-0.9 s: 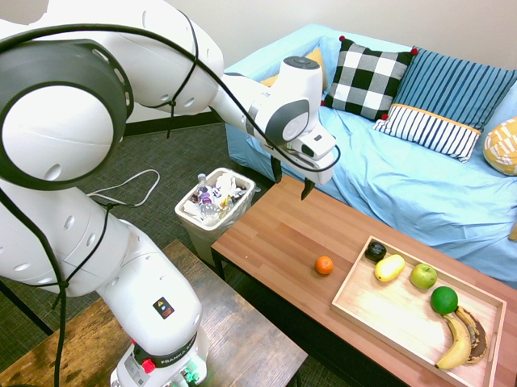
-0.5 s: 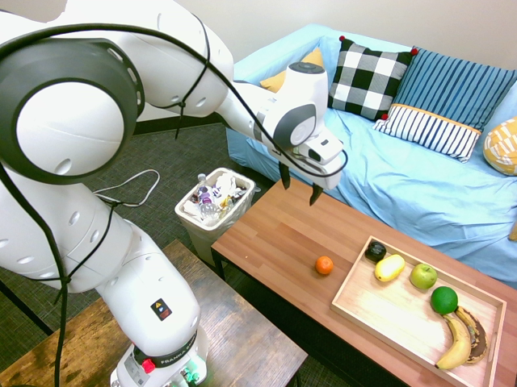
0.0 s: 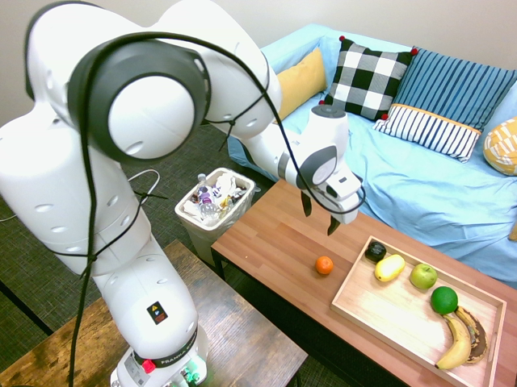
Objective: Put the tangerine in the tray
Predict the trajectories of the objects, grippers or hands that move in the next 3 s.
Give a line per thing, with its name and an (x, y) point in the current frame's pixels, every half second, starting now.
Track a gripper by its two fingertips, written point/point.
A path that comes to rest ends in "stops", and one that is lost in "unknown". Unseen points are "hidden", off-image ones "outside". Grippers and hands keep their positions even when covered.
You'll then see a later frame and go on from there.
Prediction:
orange tangerine: (324, 265) (324, 265) (324, 265) (324, 265) (325, 264) (355, 261) (394, 292)
gripper: (331, 237)/(312, 219) (334, 266)/(318, 247) (333, 277)/(319, 258) (333, 276)/(319, 257) (330, 271)/(322, 259) (363, 263)/(355, 253) (401, 306)/(393, 293)

